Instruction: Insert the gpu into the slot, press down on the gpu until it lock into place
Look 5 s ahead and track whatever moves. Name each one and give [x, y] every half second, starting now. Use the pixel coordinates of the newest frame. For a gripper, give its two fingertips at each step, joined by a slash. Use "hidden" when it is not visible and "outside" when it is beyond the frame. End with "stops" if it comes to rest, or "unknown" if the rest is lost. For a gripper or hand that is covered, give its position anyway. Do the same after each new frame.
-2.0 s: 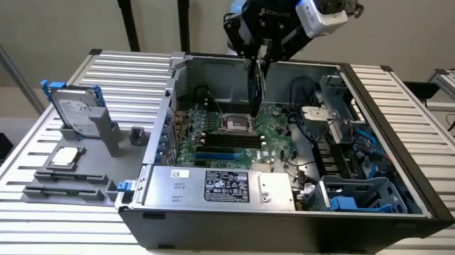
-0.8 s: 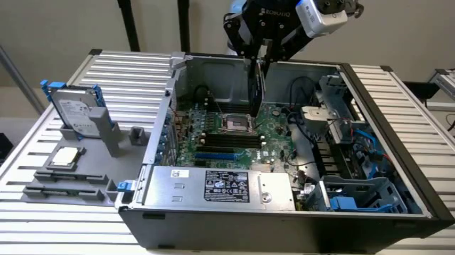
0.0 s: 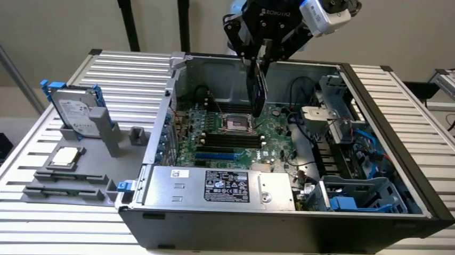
gripper: [259, 75]/[250, 74] [258, 75]/[249, 75] [257, 75]/[249, 75] [257, 75]/[248, 76] [257, 76]/[249, 78] [257, 77]/[249, 79] [256, 78]/[249, 80] [256, 79]/[250, 82] [256, 80]/[250, 83] [255, 81]/[250, 85] [254, 83]/[250, 87]

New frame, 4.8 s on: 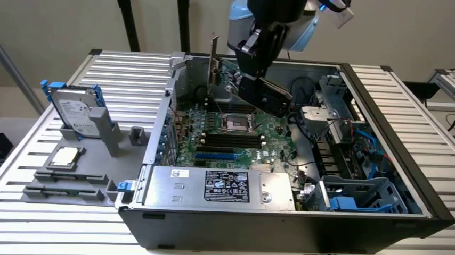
graphics card: [249, 86] [248, 87] [247, 88] [246, 89] [246, 88] [245, 87] [243, 88] [241, 91] [236, 95] [234, 99] [233, 103]
gripper: [255, 82]/[250, 86] [254, 84]/[250, 88] [253, 85]/[250, 90] [252, 85]/[250, 90] [251, 83]/[249, 89] [249, 82]/[248, 88] [248, 82]/[247, 88] [246, 85]/[246, 91] [241, 89]/[241, 95] [239, 92]/[238, 98] [238, 96]/[238, 103]

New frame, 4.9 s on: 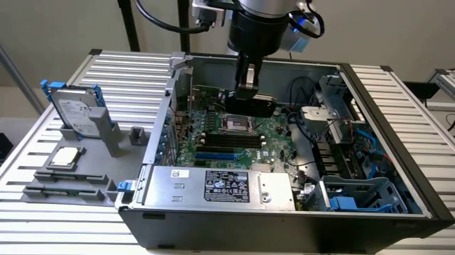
graphics card: [233, 102] [231, 107] [230, 112] [228, 117] [226, 121] [223, 125] [221, 129] [218, 132] [215, 135] [215, 138] [214, 141]
gripper: [238, 95]/[238, 102] [238, 102]/[238, 108] [237, 107]/[237, 114] [233, 111]/[233, 117] [232, 115]/[232, 122] [231, 118]/[230, 125] [228, 122]/[228, 128] [224, 125]/[224, 131] [223, 128]/[223, 134] [222, 131]/[222, 138] [222, 134]/[221, 141]

